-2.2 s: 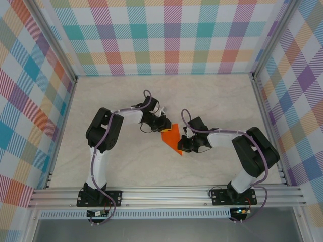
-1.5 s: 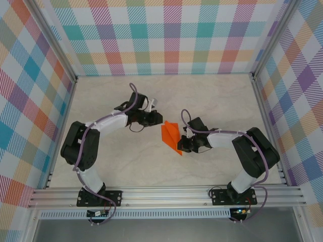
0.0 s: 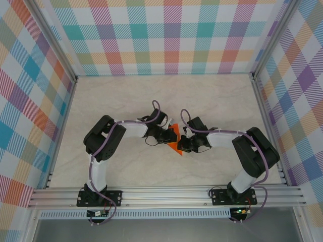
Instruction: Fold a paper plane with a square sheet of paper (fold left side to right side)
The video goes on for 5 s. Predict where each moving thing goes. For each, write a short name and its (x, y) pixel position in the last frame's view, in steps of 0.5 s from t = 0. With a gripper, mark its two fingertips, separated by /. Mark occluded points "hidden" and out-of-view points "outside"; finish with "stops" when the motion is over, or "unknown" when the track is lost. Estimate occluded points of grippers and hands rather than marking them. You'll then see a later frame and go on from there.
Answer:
orange folded paper: (172, 137) (172, 137) (173, 137) (173, 137) (173, 137) (173, 137) (171, 106) (172, 105) (174, 111) (172, 121) (172, 130)
robot's left gripper: (176, 142)/(177, 141) (176, 139)/(176, 139) (172, 131)/(173, 131) (160, 116)/(164, 115) (167, 128)/(171, 126) (173, 124)/(174, 124) (167, 92)/(167, 92) (168, 92)/(168, 92) (168, 96)/(170, 96) (133, 99)/(146, 101) (106, 104)/(122, 103)
robot's right gripper: (179, 149)/(179, 149) (179, 149)/(179, 149) (179, 149)/(180, 150) (185, 138)/(194, 138) (193, 143)/(206, 144) (193, 144)/(207, 145) (181, 136)/(191, 137) (174, 126)/(177, 123) (177, 124)/(177, 123) (177, 131)/(177, 131) (179, 132)/(179, 132)

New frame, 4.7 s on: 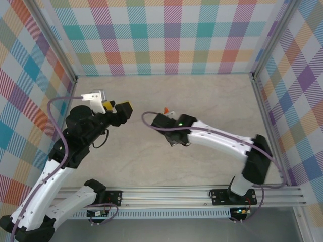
orange folded paper: (171, 126) (174, 132) (174, 135) (175, 135) (175, 136) (175, 136) (175, 141) stops
robot's left gripper: (115, 102)/(130, 102) (106, 104)/(122, 103) (108, 104)/(125, 103) (125, 111)/(142, 109) (155, 127)/(165, 124) (167, 129)/(170, 128) (169, 132)/(169, 132) (169, 134)/(169, 134) (170, 133)/(170, 133) (170, 133)/(170, 133) (163, 128)/(168, 127)
robot's right gripper: (178, 133)/(179, 132) (178, 134)/(178, 134) (174, 146)/(176, 139) (172, 149)/(186, 135) (190, 141)/(206, 139) (190, 141)/(205, 140) (187, 133)/(199, 136) (183, 128)/(189, 132) (179, 131)/(183, 133) (179, 132)/(181, 132) (182, 133)/(182, 133)

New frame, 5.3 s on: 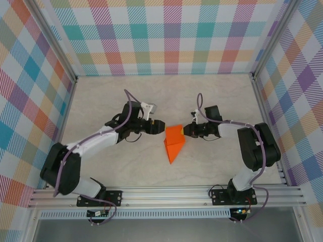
robot's left gripper: (158, 125)/(166, 127) (168, 153)/(177, 161) (170, 153)/(180, 160) (169, 155)/(176, 160) (172, 155)/(178, 160) (171, 156)/(175, 159) (172, 157)/(173, 158) (174, 157)/(174, 157) (174, 152)/(174, 152) (174, 148)/(174, 148) (173, 148)/(173, 148)
robot's right gripper: (181, 133)/(181, 133) (180, 137)/(180, 137) (180, 138)/(180, 138) (179, 138)/(179, 138) (180, 139)/(180, 139) (180, 139)/(180, 139) (179, 138)/(183, 140) (193, 124)/(204, 129) (191, 143)/(200, 148) (179, 142)/(185, 145) (175, 137)/(180, 139)

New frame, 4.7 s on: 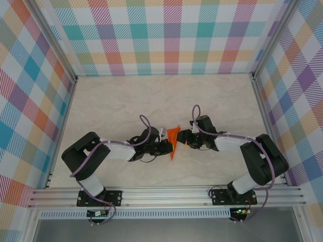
robot's left gripper: (173, 148)/(173, 148) (172, 149)/(172, 149) (172, 148)/(172, 148) (169, 147)/(172, 145) (164, 141)/(168, 139) (168, 138)/(171, 136) stops
robot's right gripper: (176, 139)/(182, 142) (174, 136)/(179, 139) (173, 136)/(178, 139) (173, 136)/(179, 139) (173, 136)/(179, 139) (173, 136)/(179, 139) (173, 135)/(179, 139) (171, 122)/(181, 128) (169, 122)/(179, 129) stops

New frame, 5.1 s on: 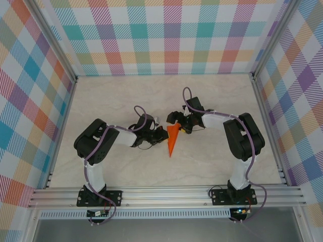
robot's left gripper: (169, 137)/(169, 137) (169, 137)/(169, 137) (169, 137)/(169, 137) (169, 137)/(169, 137) (169, 137)/(169, 137) (166, 137)/(168, 136) (168, 137)/(170, 136) (172, 146)/(174, 145) (172, 148)/(172, 148) stops
robot's right gripper: (167, 122)/(178, 129) (168, 122)/(179, 128) (172, 126)/(173, 127) (171, 132)/(172, 133) (172, 133)/(173, 133) (172, 134)/(173, 134) (172, 134)/(173, 134) (172, 134)/(173, 134) (172, 134)/(173, 134) (174, 135)/(174, 135) (171, 140)/(171, 140)

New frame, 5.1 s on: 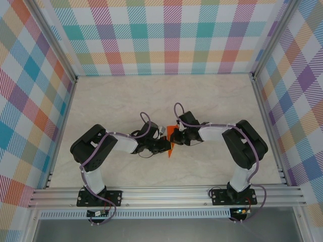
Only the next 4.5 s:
robot's right gripper: (171, 141)/(171, 141) (172, 139)/(172, 139) (173, 134)/(173, 134) (177, 127)/(177, 127) (187, 116)/(187, 116) (173, 130)/(173, 130) stops

